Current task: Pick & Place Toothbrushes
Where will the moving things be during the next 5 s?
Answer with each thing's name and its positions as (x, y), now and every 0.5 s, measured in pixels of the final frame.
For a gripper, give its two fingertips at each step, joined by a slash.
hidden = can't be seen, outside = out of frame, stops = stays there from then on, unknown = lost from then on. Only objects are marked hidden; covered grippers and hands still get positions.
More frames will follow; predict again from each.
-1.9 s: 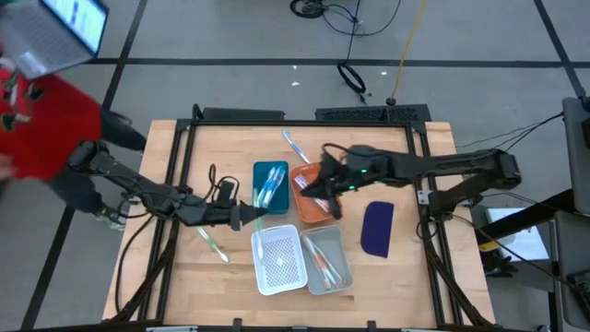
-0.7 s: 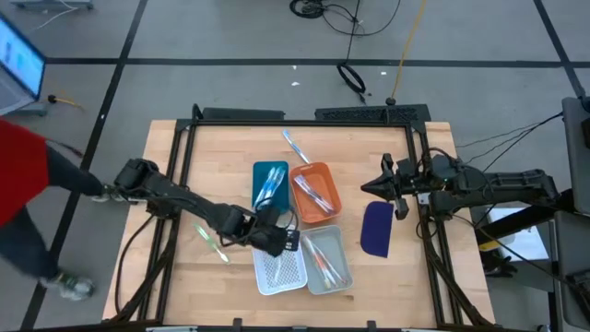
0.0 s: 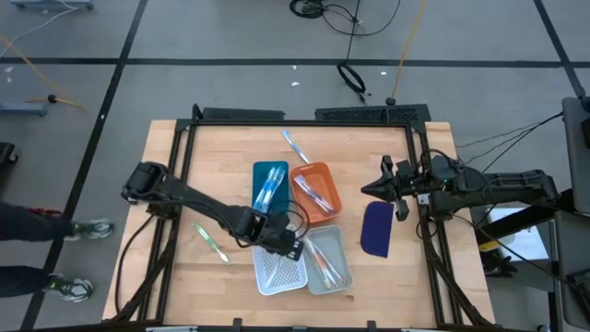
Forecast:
green wrapped toothbrush: (211, 243) (211, 243) (211, 243) (211, 243) (211, 243) (211, 243) (211, 243) (212, 242) (216, 240) (217, 240) (224, 239)
robot's left gripper: (290, 248)/(291, 248) (288, 252)/(289, 252) (285, 253)/(289, 255) (286, 246)/(295, 249) (258, 227)/(266, 227) (226, 232)/(234, 230) (206, 237)/(219, 232) (207, 243)/(222, 237) (211, 237)/(216, 235) (214, 233)/(214, 233) (219, 232)/(219, 232)
robot's right gripper: (362, 190)/(362, 190) (362, 190)/(362, 190) (362, 190)/(362, 190) (362, 190)/(362, 190) (362, 190)/(362, 190) (374, 180)/(373, 180) (373, 173)/(373, 173) (372, 169)/(372, 169) stops

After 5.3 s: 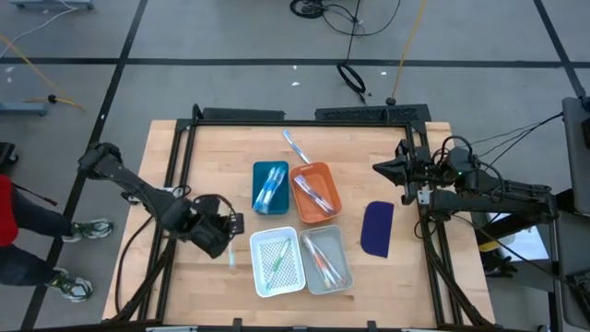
green wrapped toothbrush: (230, 240) (270, 236) (280, 255) (279, 258) (278, 261) stops
robot's left gripper: (230, 228)/(230, 228) (274, 231)/(274, 231) (287, 252)/(288, 253) (279, 253)/(281, 254) (283, 253)/(289, 255) (282, 229)/(293, 234) (251, 174)/(261, 181) (238, 160)/(246, 166) (237, 153)/(245, 159) (237, 142)/(245, 147) (236, 140)/(245, 145)
robot's right gripper: (372, 167)/(372, 167) (372, 167)/(372, 167) (372, 168)/(372, 167) (372, 168)/(372, 168) (372, 168)/(372, 168) (370, 167)/(370, 167) (344, 148)/(344, 148) (315, 122)/(315, 122) (298, 120)/(298, 119) (297, 129)/(299, 130) (291, 142)/(295, 142)

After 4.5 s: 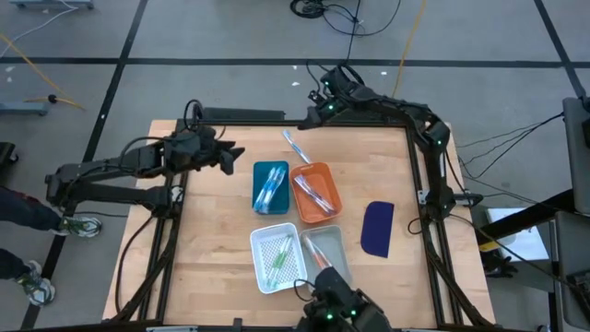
robot's left gripper: (237, 142)/(245, 147) (236, 140)/(245, 145) (237, 138)/(245, 143) (249, 137)/(257, 143) (248, 133)/(256, 139) (249, 135)/(257, 140) (250, 134)/(257, 139) (251, 130)/(259, 134) (268, 126)/(275, 129) (285, 117)/(291, 121) (291, 129)/(299, 131)
robot's right gripper: (297, 129)/(299, 130) (291, 142)/(295, 142) (295, 146)/(299, 146) (298, 154)/(302, 153) (301, 155)/(305, 153) (290, 151)/(293, 150) (290, 147)/(294, 147) (283, 142)/(286, 142) (294, 110)/(297, 107) (315, 93)/(318, 89) (338, 103)/(341, 99)

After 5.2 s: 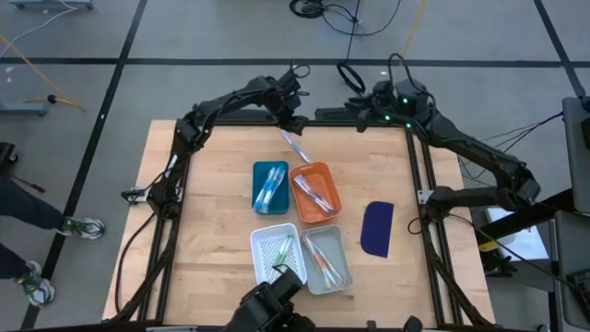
robot's left gripper: (293, 130)/(302, 133) (293, 133)/(301, 136) (296, 133)/(304, 135) (296, 141)/(303, 144) (273, 137)/(277, 144) (284, 135)/(286, 144) (288, 135)/(290, 144) (297, 133)/(306, 136) (296, 137)/(306, 136) (282, 130)/(291, 132) (259, 111)/(263, 117)
robot's right gripper: (345, 104)/(348, 100) (346, 107)/(349, 104) (347, 107)/(350, 104) (358, 104)/(361, 100) (359, 110)/(362, 106) (356, 115)/(359, 112) (360, 114)/(363, 111) stops

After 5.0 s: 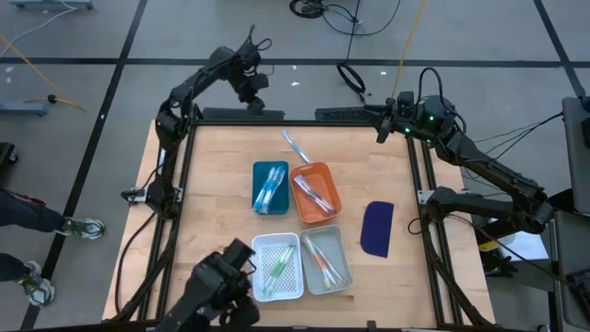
robot's left gripper: (259, 111)/(263, 117) (261, 108)/(257, 118) (265, 112)/(257, 120) (271, 119)/(262, 127) (271, 122)/(263, 130) (268, 104)/(263, 112) (269, 95)/(263, 103) (266, 93)/(260, 102) (254, 107)/(246, 116) (250, 112)/(241, 122) (250, 113)/(242, 123)
robot's right gripper: (361, 110)/(364, 107) (363, 107)/(366, 104) (364, 106)/(367, 103) (364, 106)/(367, 103) (363, 106)/(367, 104) (347, 114)/(351, 112) (326, 121)/(329, 120) (310, 124)/(314, 124) (298, 137)/(302, 137) (294, 143)/(298, 143) (293, 151)/(298, 151)

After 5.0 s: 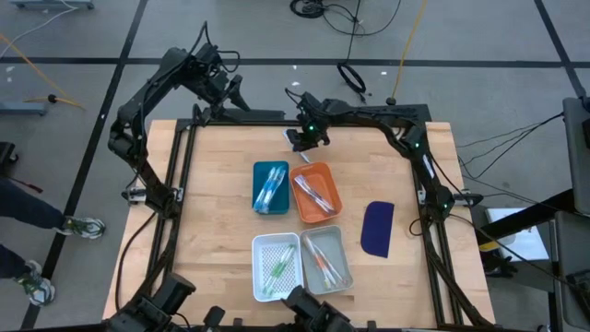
robot's left gripper: (250, 113)/(242, 123) (250, 113)/(241, 124) (250, 114)/(242, 125) (256, 111)/(248, 122) (260, 111)/(253, 121) (262, 111)/(254, 122) (265, 126)/(258, 135) (262, 139)/(256, 147) (252, 152)/(243, 158) (243, 155)/(232, 164) (248, 154)/(249, 164)
robot's right gripper: (293, 151)/(298, 151) (294, 146)/(298, 147) (317, 129)/(320, 128) (338, 122)/(339, 119) (342, 124)/(341, 121) (338, 126)/(338, 126) (341, 130)/(341, 130) (329, 136)/(329, 136) (338, 149)/(338, 149) (346, 148)/(346, 148) (345, 154)/(345, 154)

